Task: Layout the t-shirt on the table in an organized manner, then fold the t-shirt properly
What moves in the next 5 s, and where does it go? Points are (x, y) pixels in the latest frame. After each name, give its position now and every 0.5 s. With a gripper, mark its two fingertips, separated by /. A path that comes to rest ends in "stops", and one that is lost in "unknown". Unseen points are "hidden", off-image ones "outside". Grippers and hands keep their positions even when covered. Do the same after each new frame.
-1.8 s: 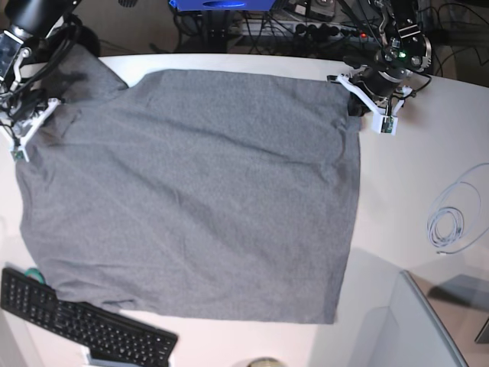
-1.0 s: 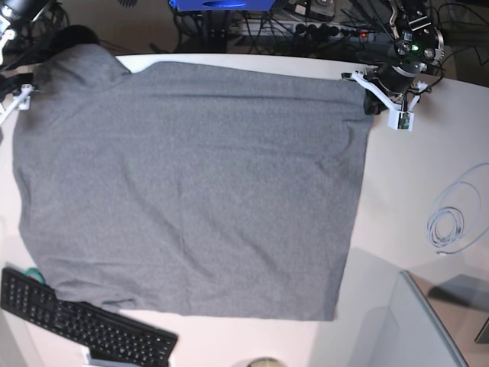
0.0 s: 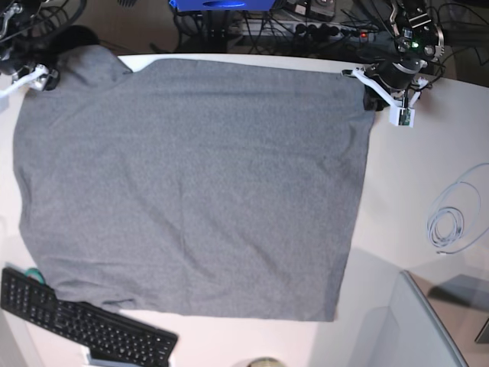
grey t-shirt: (189, 187) (189, 186) (190, 185) (190, 185) (190, 185) (189, 183) (189, 181) (187, 184) (185, 197) (184, 208) (183, 216)
robot's left gripper: (374, 107)/(368, 107) (396, 96)/(382, 96) (402, 85)/(377, 84) (391, 78)/(368, 80) (380, 88)/(357, 90) (366, 87)/(365, 88) (374, 90)/(373, 90) (376, 107)/(375, 107) (378, 146)/(377, 146) (369, 173)/(368, 174) (372, 189)/(371, 189)
robot's right gripper: (49, 90)/(25, 80) (45, 90)/(21, 80) (53, 84)/(29, 73) (54, 84)/(30, 74) (54, 84)/(30, 73) (42, 78)/(41, 78) (46, 70)/(46, 69) (30, 97)/(29, 97) (38, 149)/(38, 149) (50, 180)/(50, 180) (41, 197)/(41, 197)

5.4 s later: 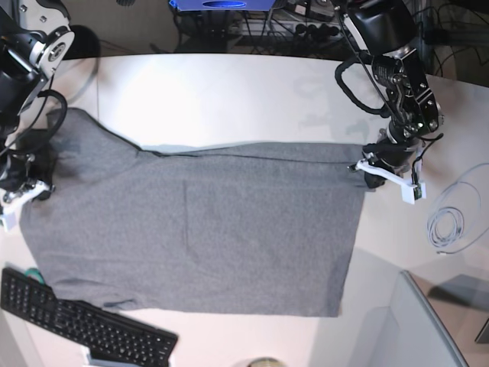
grey t-shirt: (183, 222) (185, 222) (192, 197) (193, 187) (193, 187) (189, 200) (187, 210) stops
robot's left gripper: (372, 184)/(371, 184) (381, 183)/(380, 184) (394, 125)/(393, 125) (390, 91)/(389, 92) (393, 102)/(392, 102) (393, 148)/(392, 148) (381, 158)/(380, 159) (371, 184)/(370, 184) (360, 177)/(359, 177) (359, 171)/(358, 171) (361, 171)/(360, 172)
robot's right gripper: (45, 199)/(45, 199) (46, 188)/(46, 188) (33, 129)/(32, 129) (37, 111)/(36, 111) (35, 113)/(35, 113) (38, 151)/(38, 151) (50, 177)/(49, 177) (65, 199)/(64, 199) (69, 208)/(68, 208) (31, 146)/(11, 135) (52, 141)/(36, 128)

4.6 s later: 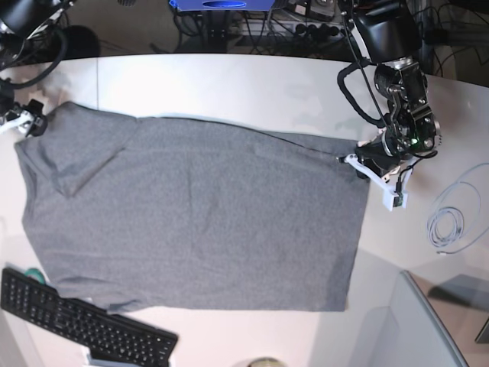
grey t-shirt: (186, 212) (186, 212) (184, 207) (186, 193) (186, 179) stops
robot's left gripper: (360, 173)/(359, 173) (361, 171)/(360, 172) (365, 170)/(364, 170) (376, 139)/(375, 139) (367, 110)/(366, 110) (366, 101)/(365, 100) stops
robot's right gripper: (37, 137)/(18, 125) (53, 142)/(37, 129) (32, 114)/(31, 114) (39, 63)/(38, 62) (31, 33)/(30, 33) (30, 39)/(29, 38) (35, 62)/(11, 53) (48, 106)/(25, 102) (46, 98)/(25, 93) (51, 91)/(45, 90) (29, 87)/(29, 87)

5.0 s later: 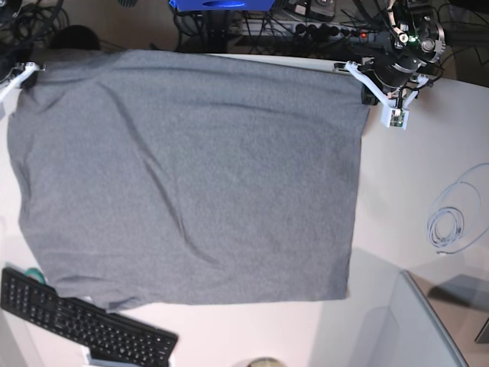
grey t-shirt: (184, 178) (185, 174) (189, 174) (189, 169) (186, 170) (186, 172) (188, 172) (185, 178) (183, 185) (181, 193) (182, 198)
robot's left gripper: (367, 101)/(366, 100) (368, 82)/(367, 82) (377, 82)/(376, 82) (376, 63)/(375, 62) (365, 68)/(364, 68) (364, 83)/(363, 83) (378, 78)/(377, 78) (369, 85)/(368, 85) (371, 135)/(370, 135) (367, 152)/(366, 152) (368, 147)/(367, 147)
robot's right gripper: (29, 87)/(29, 87) (36, 74)/(35, 74) (39, 71)/(38, 71) (39, 71)/(38, 71) (33, 75)/(33, 75) (33, 91)/(32, 91) (40, 83)/(40, 83) (41, 86)/(40, 86) (42, 115)/(42, 115) (40, 144)/(40, 144) (43, 153)/(43, 153)

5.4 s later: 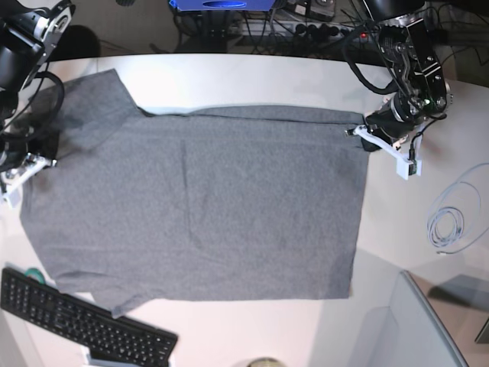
robot's left gripper: (367, 146)/(366, 146) (367, 153)/(367, 153) (379, 150)/(368, 154) (427, 136)/(401, 151) (469, 76)/(454, 84) (463, 73)/(456, 76) (464, 71)/(457, 75) (464, 71)/(457, 75) (458, 68)/(451, 71) (455, 65)/(448, 69) (455, 65)/(448, 69)
robot's right gripper: (49, 166)/(48, 166) (52, 166)/(51, 166) (45, 182)/(28, 172) (31, 128)/(12, 120) (38, 111)/(24, 100) (57, 96)/(43, 85) (71, 101)/(58, 90) (74, 90)/(73, 90) (71, 101)/(70, 100) (76, 154)/(75, 154) (82, 194)/(81, 193)

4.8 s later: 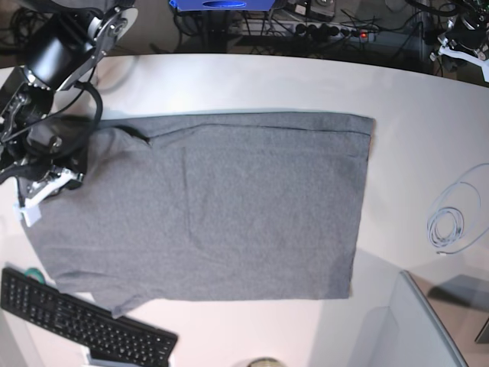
robot's left gripper: (455, 65)/(448, 69) (455, 65)/(448, 69) (455, 65)/(448, 69) (455, 65)/(448, 69) (455, 65)/(448, 69) (455, 60)/(449, 64) (455, 61)/(449, 64) (408, 113)/(399, 114) (369, 121)/(360, 122) (385, 126)/(376, 126) (355, 132)/(355, 132)
robot's right gripper: (76, 187)/(75, 186) (85, 210)/(84, 209) (78, 215)/(77, 215) (61, 217)/(43, 208) (97, 158)/(96, 158) (124, 195)/(123, 195) (134, 219)/(133, 218) (132, 161)/(132, 161) (75, 153)/(74, 153) (69, 144)/(69, 144) (70, 145)/(69, 145)

